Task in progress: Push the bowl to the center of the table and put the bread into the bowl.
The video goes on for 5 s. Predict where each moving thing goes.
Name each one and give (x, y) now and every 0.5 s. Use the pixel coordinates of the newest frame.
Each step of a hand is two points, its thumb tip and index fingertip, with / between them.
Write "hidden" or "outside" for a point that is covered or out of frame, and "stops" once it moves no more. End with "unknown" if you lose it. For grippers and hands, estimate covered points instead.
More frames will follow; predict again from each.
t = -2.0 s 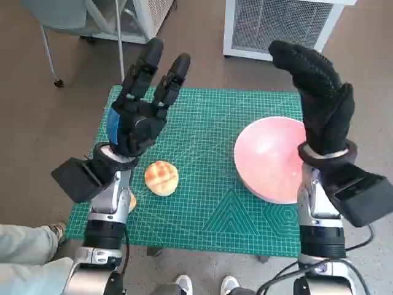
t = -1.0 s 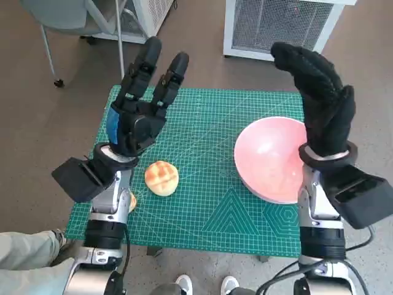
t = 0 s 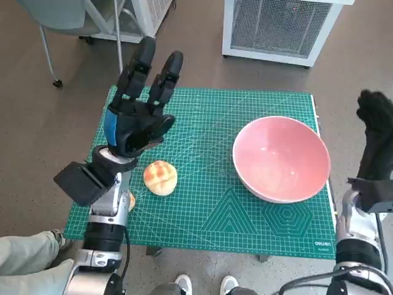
pink bowl: (282, 160) (282, 160) (271, 157) (255, 155) (241, 152) (233, 150) stops
hand on the left: (174, 118)/(149, 38) (176, 117)/(147, 39) (177, 117)/(148, 40) (174, 118)/(145, 41) (173, 118)/(144, 41) (172, 117)/(143, 41) (172, 117)/(142, 41) (157, 125)/(137, 49) (123, 144)/(128, 70) (93, 163)/(120, 92) (91, 195)/(132, 147)
hand on the right: (392, 120)/(365, 93) (382, 132)/(350, 118) (339, 134)/(312, 127) (322, 124)/(295, 117) (312, 110)/(285, 104) (304, 102)/(278, 98) (311, 92)/(281, 87) (331, 87)/(288, 73) (346, 97)/(286, 65) (359, 106)/(284, 59) (357, 106)/(283, 60)

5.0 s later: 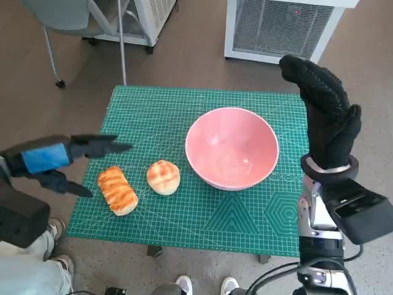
oblong striped bread: (117, 191) (117, 192) (118, 191) (120, 190) (119, 191) (115, 193) (118, 171) (133, 143) (195, 114) (240, 138) (235, 137)
hand on the left: (91, 195)/(132, 147) (93, 207)/(135, 169) (99, 211)/(138, 177) (104, 215)/(142, 186) (112, 210)/(141, 192) (109, 211)/(135, 196) (110, 189)/(138, 173) (125, 161)/(155, 145) (185, 139)/(218, 123) (225, 157)/(264, 149) (225, 154)/(259, 141)
hand on the right: (357, 106)/(283, 60) (357, 106)/(283, 60) (358, 107)/(284, 61) (359, 108)/(285, 63) (357, 109)/(285, 64) (357, 110)/(284, 65) (359, 110)/(286, 65) (362, 111)/(289, 65) (365, 112)/(290, 65) (370, 120)/(294, 71) (378, 127)/(297, 75)

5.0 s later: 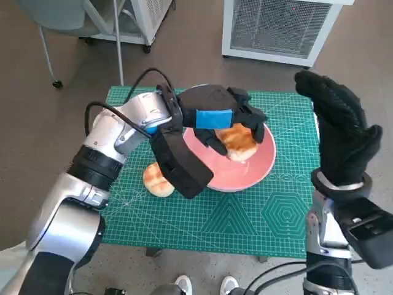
pink bowl: (231, 149) (231, 149) (231, 149) (231, 149) (231, 149) (231, 149) (236, 147) stops
oblong striped bread: (235, 137) (236, 142) (236, 148) (235, 154) stops
round bread bun: (162, 178) (162, 178) (162, 178) (162, 178) (162, 178) (162, 178) (162, 179) (160, 180) (154, 171) (174, 141) (221, 131)
hand on the left: (225, 154)/(259, 141) (198, 160)/(236, 129) (171, 166)/(213, 117) (142, 174)/(186, 111) (137, 183)/(175, 124) (146, 197)/(183, 149) (153, 201)/(187, 164) (155, 198)/(184, 176) (153, 189)/(176, 174) (173, 164)/(195, 150) (217, 155)/(241, 145)
hand on the right: (378, 127)/(297, 75) (377, 126)/(296, 75) (375, 125)/(295, 75) (371, 122)/(292, 74) (368, 119)/(288, 72) (367, 117)/(287, 71) (370, 118)/(290, 71) (376, 119)/(294, 70) (379, 120)/(295, 70) (376, 118)/(294, 70) (374, 116)/(292, 69)

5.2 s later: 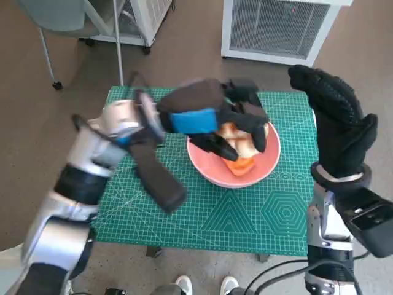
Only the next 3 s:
round bread bun: (243, 135) (230, 145) (222, 154) (219, 162) stops
hand on the left: (236, 158)/(262, 151) (228, 164)/(257, 147) (220, 163)/(257, 126) (212, 150)/(246, 80) (171, 132)/(177, 23) (137, 135)/(121, 9) (142, 139)/(125, 14)
hand on the right: (373, 116)/(292, 69) (375, 116)/(294, 69) (372, 114)/(292, 67) (368, 109)/(290, 63) (365, 100)/(286, 56) (354, 86)/(278, 44) (345, 81)/(272, 39)

